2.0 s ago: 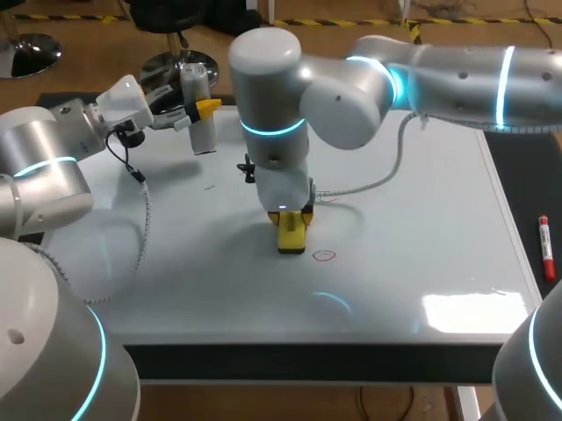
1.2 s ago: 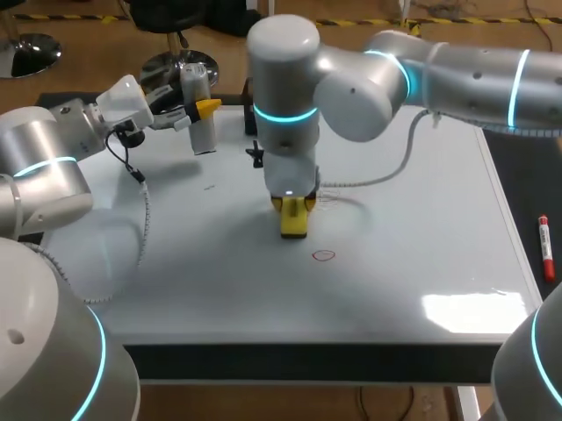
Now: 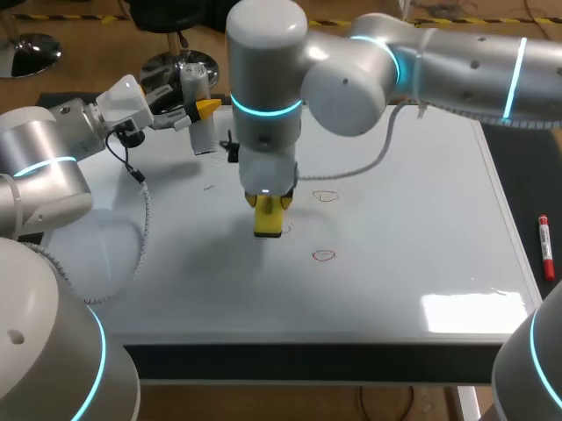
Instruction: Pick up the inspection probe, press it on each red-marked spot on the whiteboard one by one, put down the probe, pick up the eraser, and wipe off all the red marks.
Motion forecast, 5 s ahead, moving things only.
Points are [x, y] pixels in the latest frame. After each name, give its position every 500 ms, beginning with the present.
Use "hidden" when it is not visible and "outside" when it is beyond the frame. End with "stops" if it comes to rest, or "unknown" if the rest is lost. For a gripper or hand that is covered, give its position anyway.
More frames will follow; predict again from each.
yellow whiteboard eraser: [269, 211] [266, 226] [265, 238] [273, 235] [282, 216] [290, 196] [296, 179] [293, 179] [285, 198] [278, 225] [283, 232]
robot's right gripper: [270, 204] [263, 221] [266, 231] [276, 230] [293, 229] [292, 206] [298, 169] [298, 166] [283, 201] [278, 223] [283, 227]

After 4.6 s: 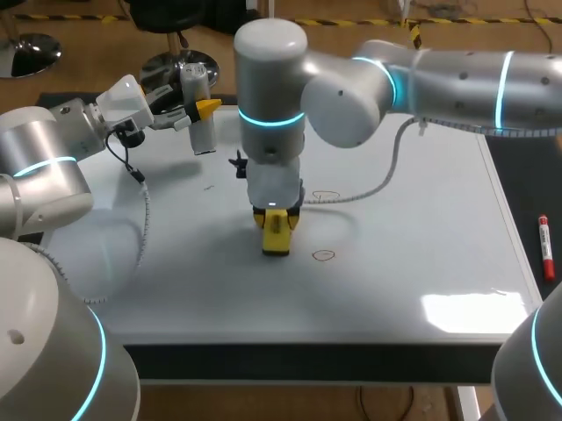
yellow whiteboard eraser: [277, 230] [284, 232] [299, 232] [294, 200] [309, 164] [344, 139] [383, 127] [418, 119] [440, 119] [449, 119] [450, 120]
robot's right gripper: [278, 224] [286, 227] [301, 227] [292, 193] [308, 158] [346, 132] [388, 119] [423, 114] [448, 117] [455, 117] [456, 116]

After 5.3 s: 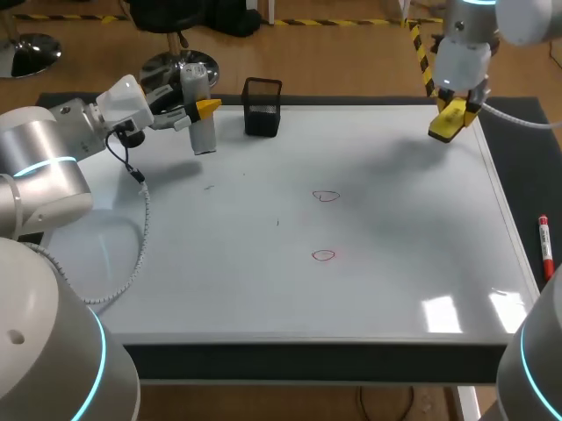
grey cylindrical inspection probe: [198, 109] [198, 109] [231, 114] [267, 120] [309, 134] [327, 147] [333, 153] [334, 156] [331, 157] [328, 158] [326, 152]
robot's left gripper: [206, 90] [206, 90] [228, 95] [276, 102] [322, 117] [340, 130] [347, 137] [346, 141] [341, 144] [340, 145] [340, 139]

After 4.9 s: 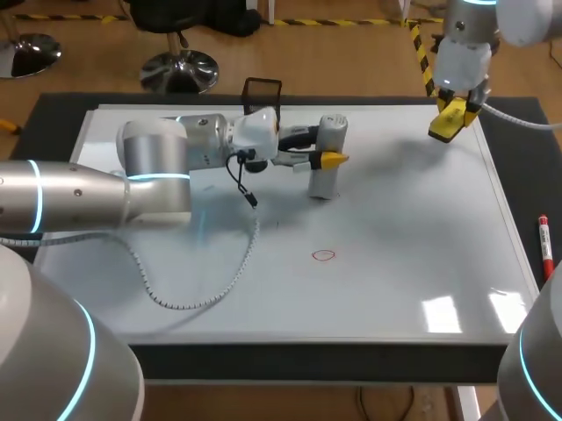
grey cylindrical inspection probe: [328, 157] [318, 130] [277, 113] [236, 108] [207, 104] [204, 108] stops
yellow whiteboard eraser: [450, 120] [450, 120] [450, 120] [450, 120] [450, 120] [450, 120] [442, 122] [411, 129] [371, 146] [335, 168] [320, 184]
robot's left gripper: [340, 142] [328, 116] [285, 98] [242, 90] [213, 86] [209, 90] stops
robot's right gripper: [457, 117] [457, 117] [457, 117] [457, 117] [457, 117] [457, 117] [454, 117] [413, 122] [373, 143] [338, 160] [320, 181]

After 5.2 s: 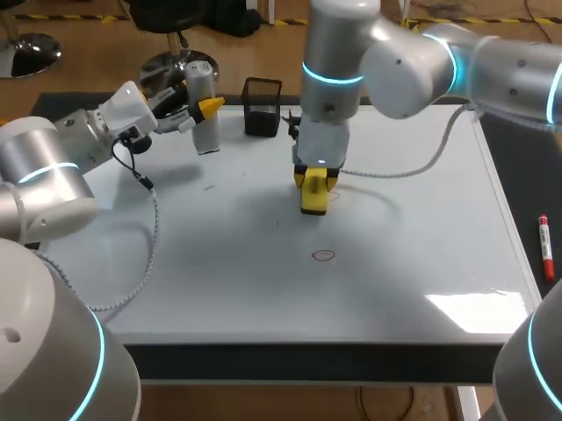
yellow whiteboard eraser: [314, 190] [314, 193] [314, 196] [326, 197] [341, 198] [350, 197] [354, 180] [364, 160] [386, 146] [409, 133] [412, 126]
robot's right gripper: [316, 185] [310, 191] [314, 193] [332, 193] [346, 194] [352, 194] [356, 173] [362, 157] [392, 139] [414, 128] [415, 123]

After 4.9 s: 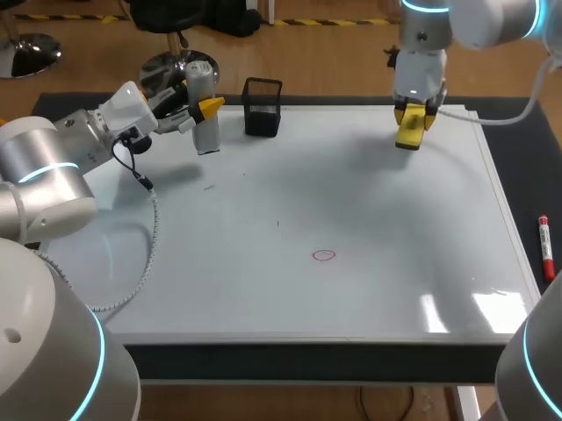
grey cylindrical inspection probe: [203, 108] [203, 108] [203, 108] [207, 110] [228, 121] [264, 140] [294, 170] [318, 197] [330, 211] [332, 218] [331, 218]
robot's left gripper: [208, 89] [208, 89] [208, 89] [210, 90] [233, 103] [276, 124] [307, 154] [336, 186] [345, 199] [346, 204] [344, 206]

